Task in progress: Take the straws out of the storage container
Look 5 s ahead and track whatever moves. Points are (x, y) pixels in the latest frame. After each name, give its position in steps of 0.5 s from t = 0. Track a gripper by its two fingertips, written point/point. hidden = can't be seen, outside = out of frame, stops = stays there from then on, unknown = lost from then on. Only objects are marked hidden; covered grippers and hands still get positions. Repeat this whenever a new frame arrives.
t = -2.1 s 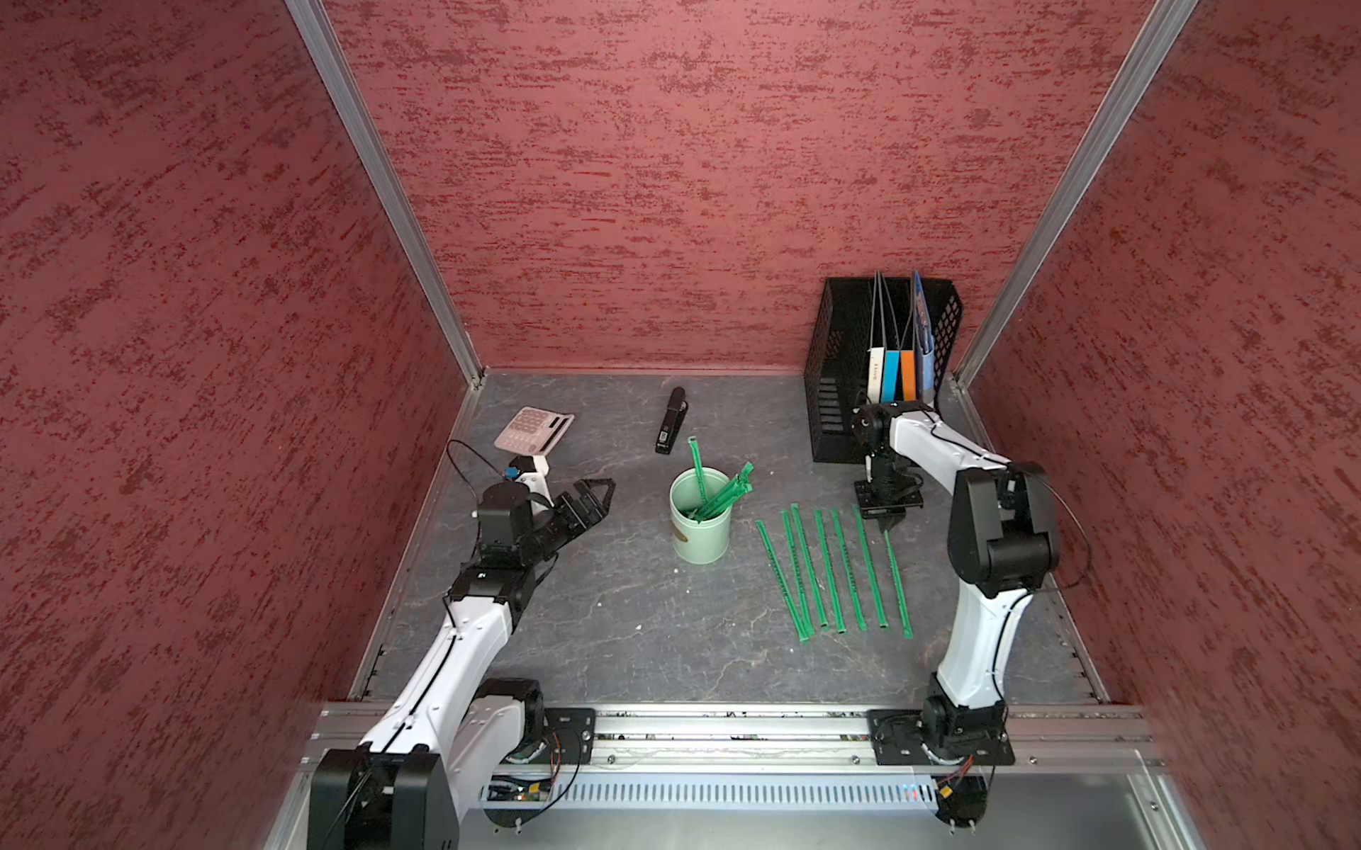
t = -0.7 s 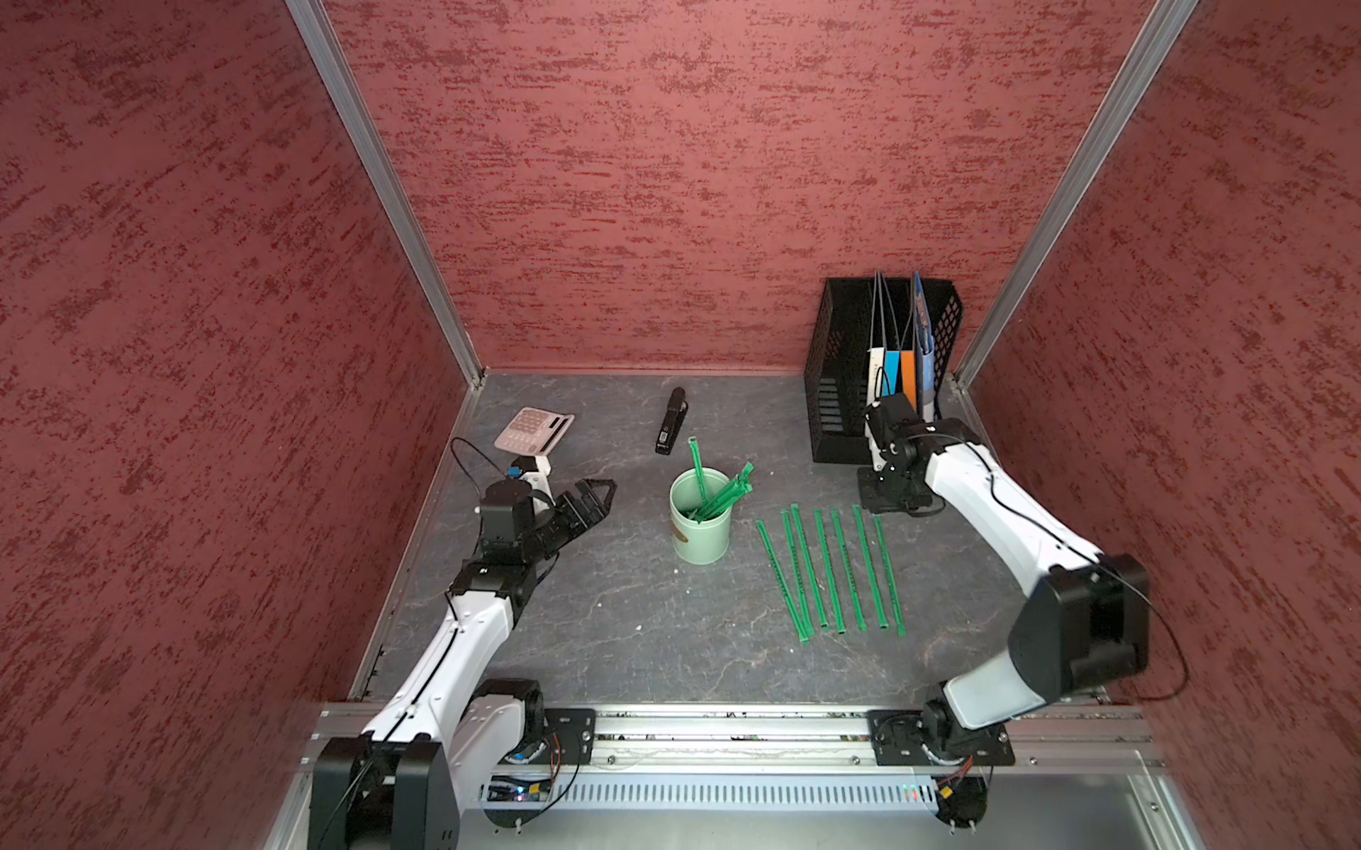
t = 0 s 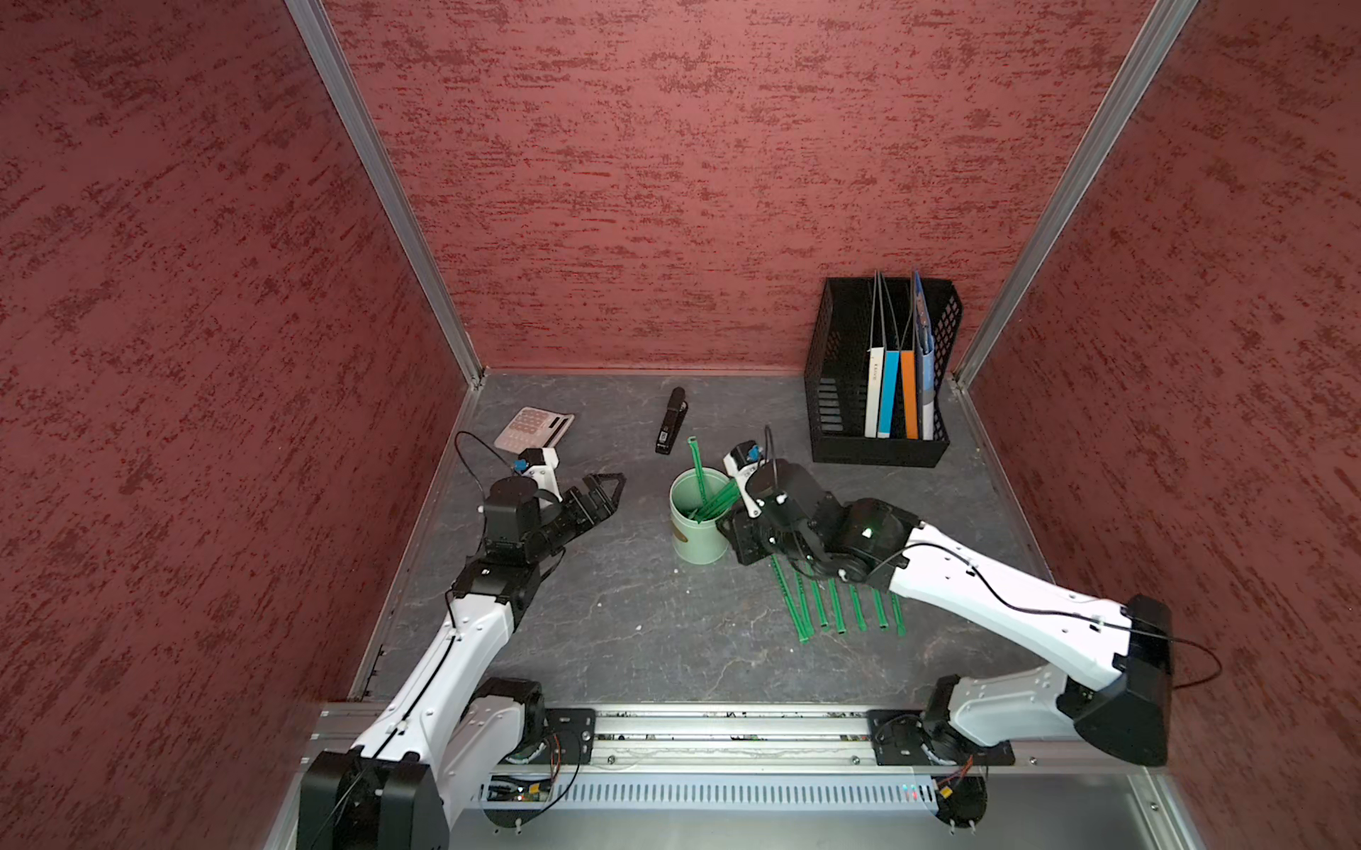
green wrapped straw: (719, 501) (719, 501) hidden hidden hidden hidden (802, 423) (837, 405) (873, 454) (921, 508) (926, 536)
right gripper: (721, 529)/(734, 548) (700, 535)/(712, 552) (697, 530)/(706, 542) (696, 523)/(702, 531) (698, 512)/(702, 518) (738, 475)/(743, 481) (779, 438)/(783, 444) (835, 405)/(840, 408) (871, 448)/(877, 448) (919, 477)/(925, 477) (924, 497)/(930, 497)

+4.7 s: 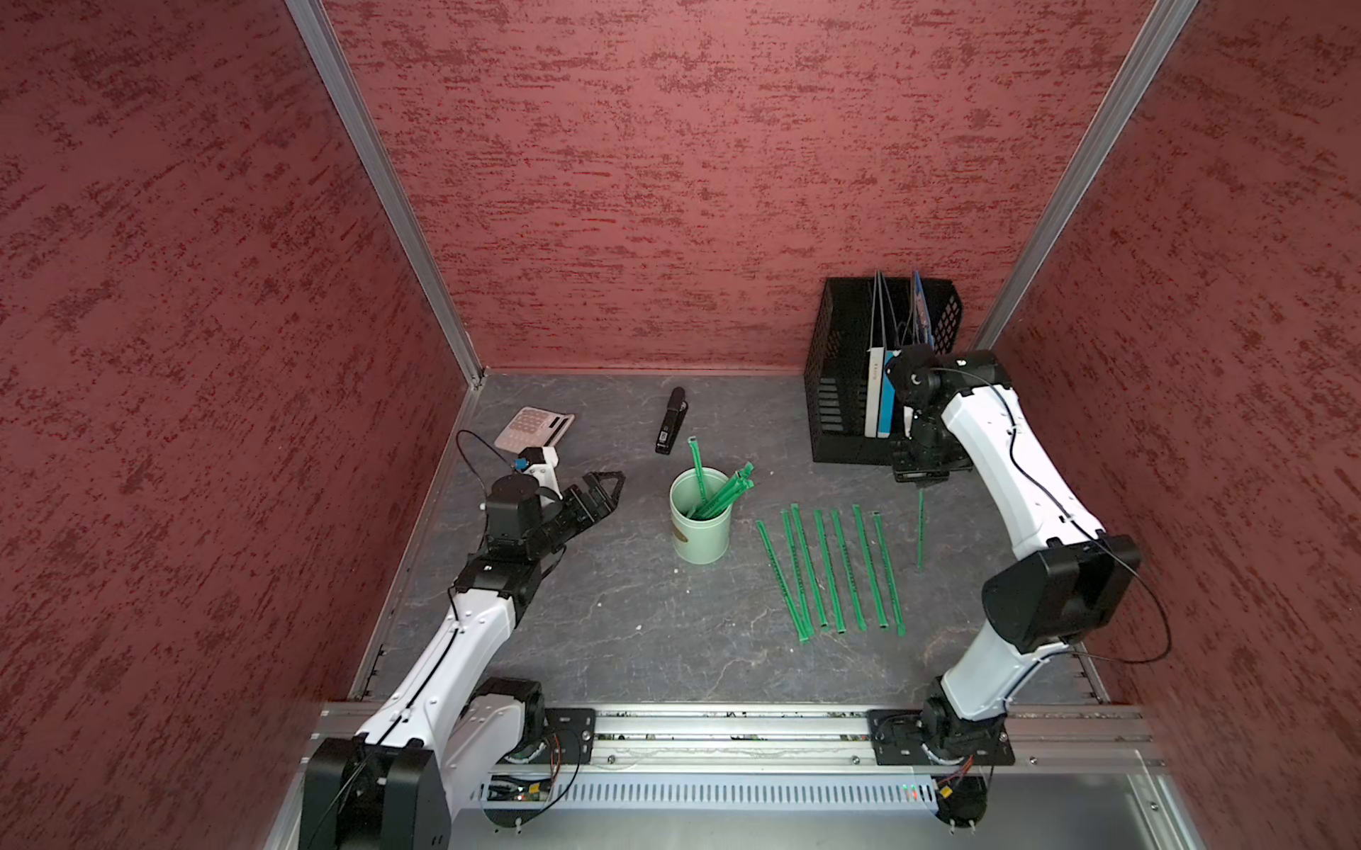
green wrapped straw: (921, 521) (929, 546) (928, 569) (927, 586) (927, 586) (927, 586) (927, 586) (927, 586) (926, 585) (918, 580) (910, 572)
right gripper: (919, 487)/(925, 487) (927, 504)/(934, 504) (919, 506)/(936, 505) (912, 507)/(939, 505) (907, 534)/(932, 533) (899, 558)/(922, 558) (899, 561)/(920, 561) (902, 561)/(917, 563) (903, 554)/(914, 556) (904, 548)/(911, 549) (902, 540)/(910, 542)

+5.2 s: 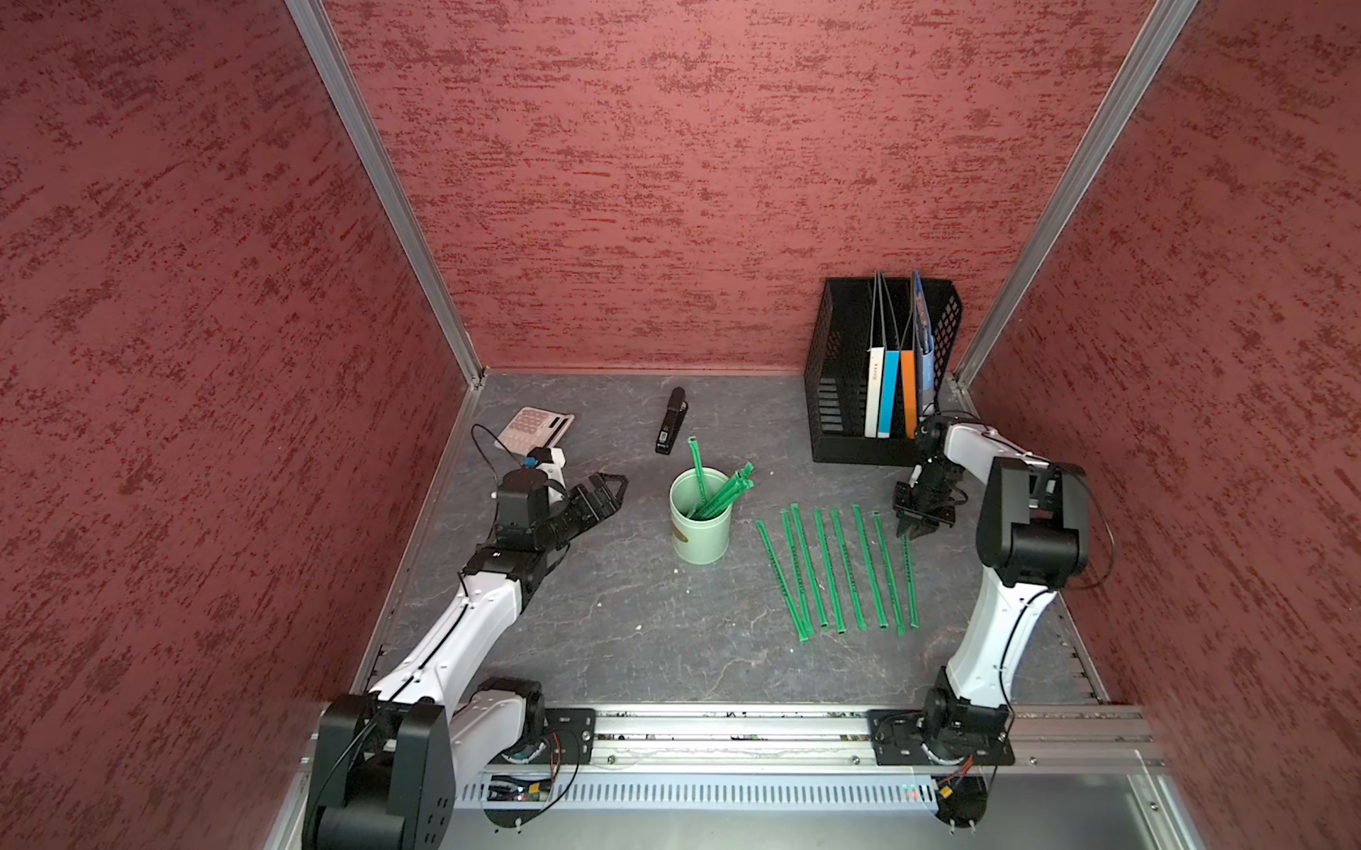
green wrapped straw: (719, 504) (719, 504) (719, 504) (719, 504) (719, 504) (719, 504) (719, 504) hidden (785, 450) (846, 469) (810, 535)
right gripper: (899, 535)/(910, 538) (822, 514)/(834, 532) (754, 513)/(766, 536) (691, 525)/(702, 547) (684, 531)/(693, 546) (687, 533)/(693, 542) (686, 518)/(692, 527) (710, 479)/(715, 487) (783, 448)/(787, 454) (850, 462)/(855, 467) (820, 513)/(827, 515)

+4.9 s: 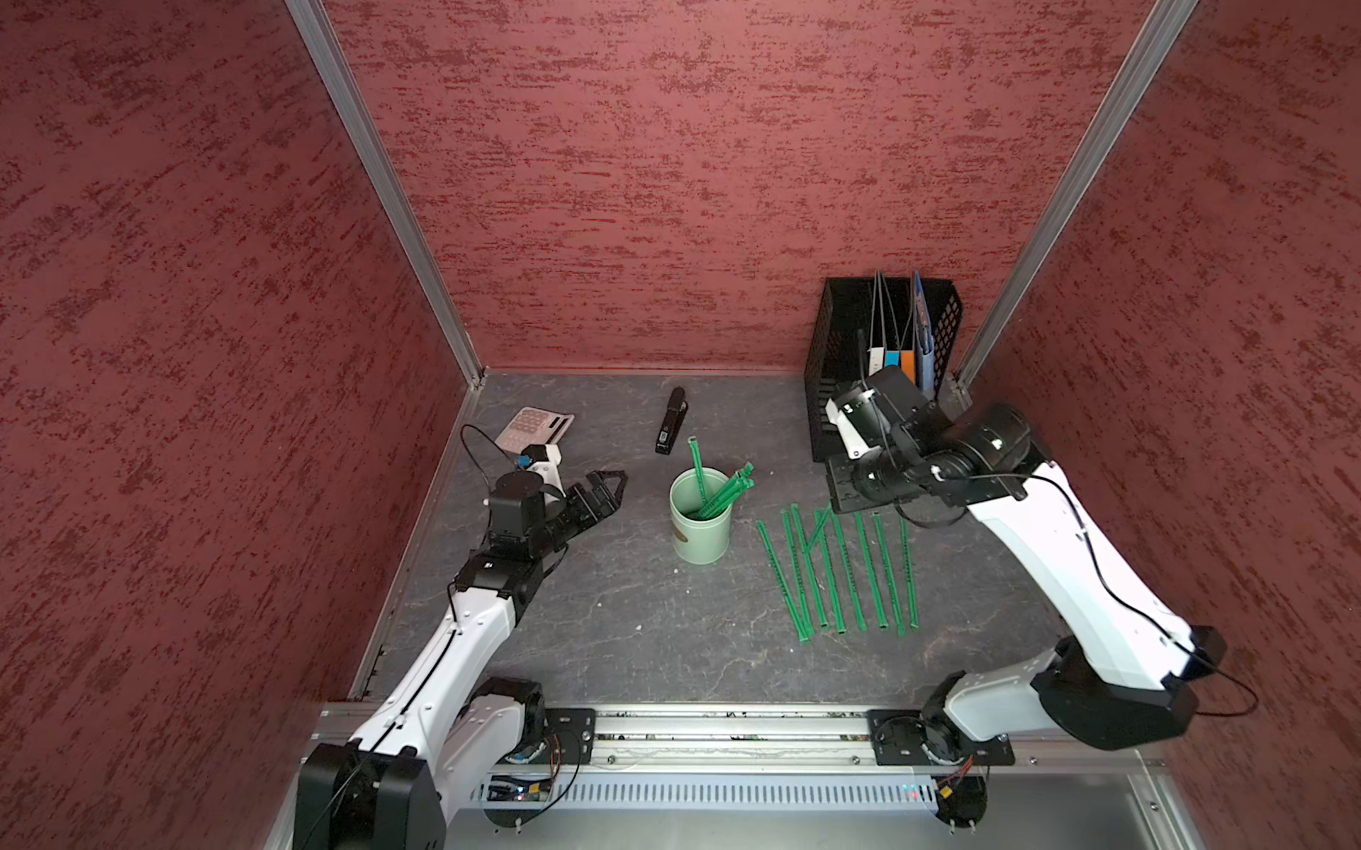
green wrapped straw: (821, 521) (780, 576) (766, 580) (764, 585) (752, 595) (749, 597) (749, 597) (749, 597) (749, 597) (751, 586) (754, 575)
right gripper: (831, 506)/(838, 508) (789, 533)/(795, 533) (772, 531)/(778, 531) (765, 521)/(771, 521) (763, 512)/(780, 510) (762, 576)/(779, 576) (736, 606)/(755, 603) (736, 603)/(753, 603) (740, 601)/(749, 601) (745, 591)/(753, 591) (749, 581)/(758, 581)

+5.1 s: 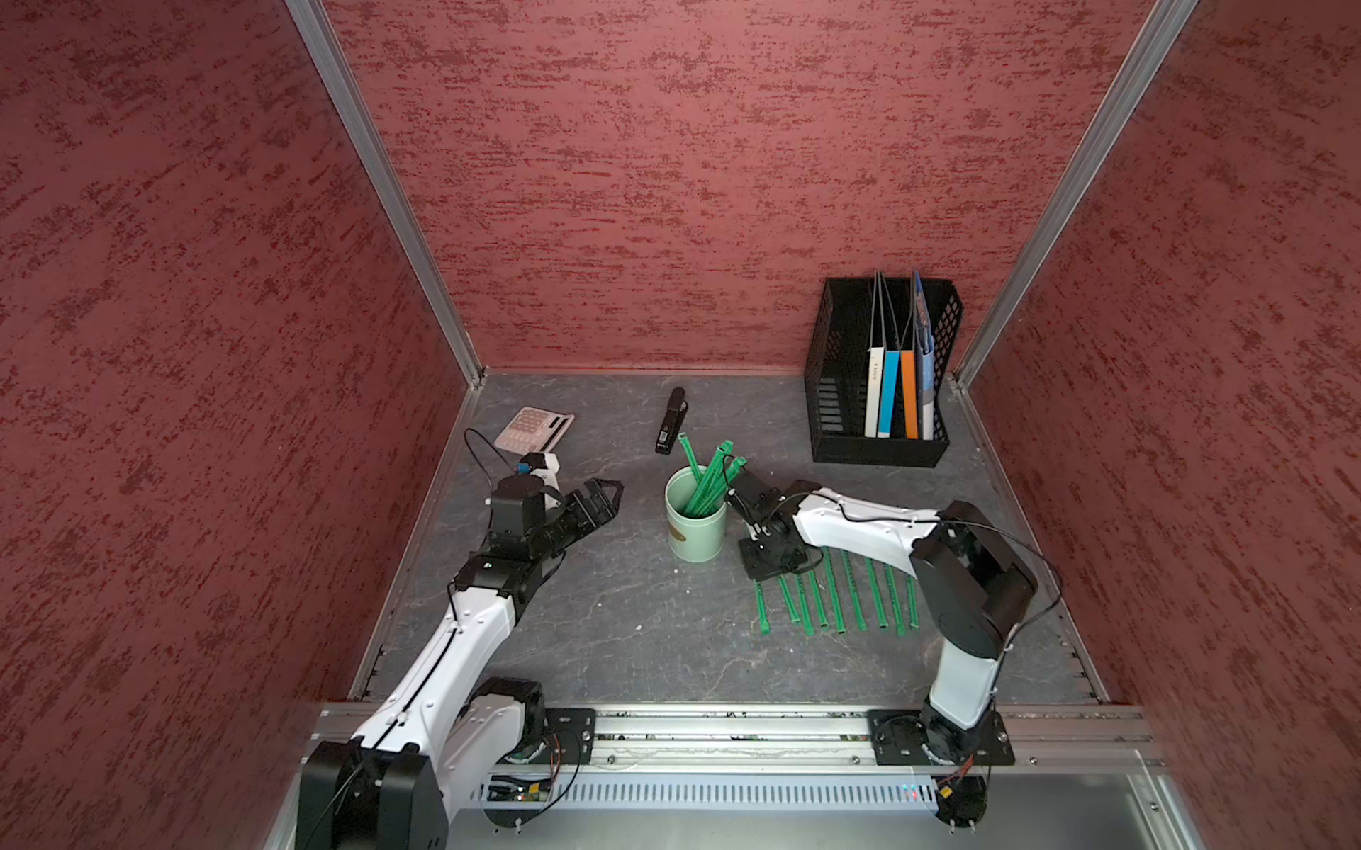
right gripper: (751, 578)/(759, 578) (758, 571)/(773, 569) (760, 573)/(775, 572) (763, 575)/(778, 575) (769, 583)/(784, 583) (770, 586)/(785, 588) (773, 539)/(785, 552) (740, 514)/(753, 525) (701, 495)/(717, 502) (682, 484)/(696, 486) (684, 482)/(693, 482)

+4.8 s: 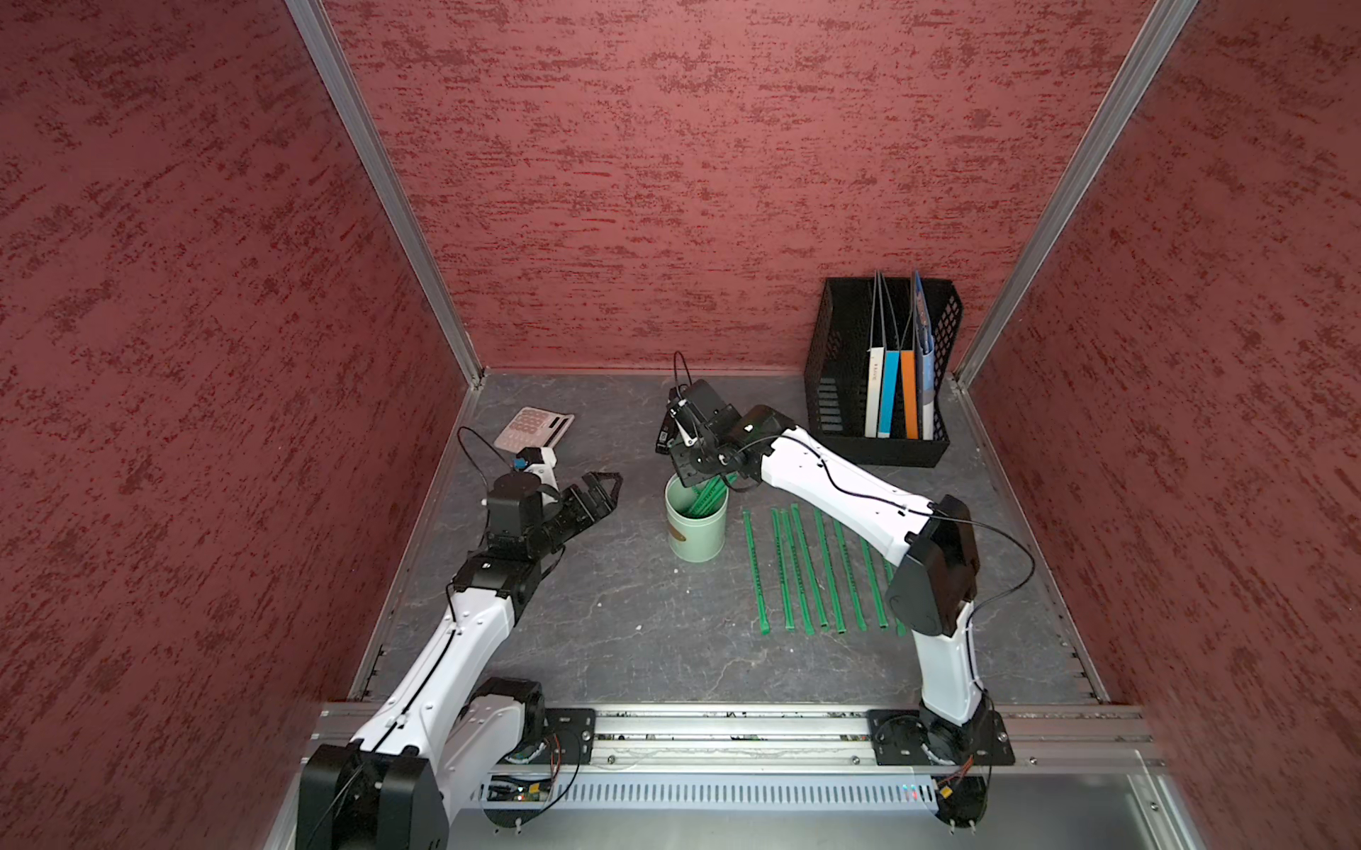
green wrapped straw: (700, 482) (700, 482) (694, 469) (710, 442) (781, 432) (882, 501) (931, 546) (937, 566) stops
left gripper: (619, 474)/(615, 504) (619, 476)/(615, 506) (619, 476)/(615, 506) (621, 467)/(616, 496) (628, 448)/(621, 476) stops
right gripper: (683, 482)/(695, 482) (685, 482)/(691, 482) (685, 447)/(691, 448) (711, 404)/(717, 407) (787, 409)/(792, 412) (880, 470)/(887, 471) (922, 493)/(928, 493) (926, 514)/(932, 514) (923, 529)/(931, 529) stops

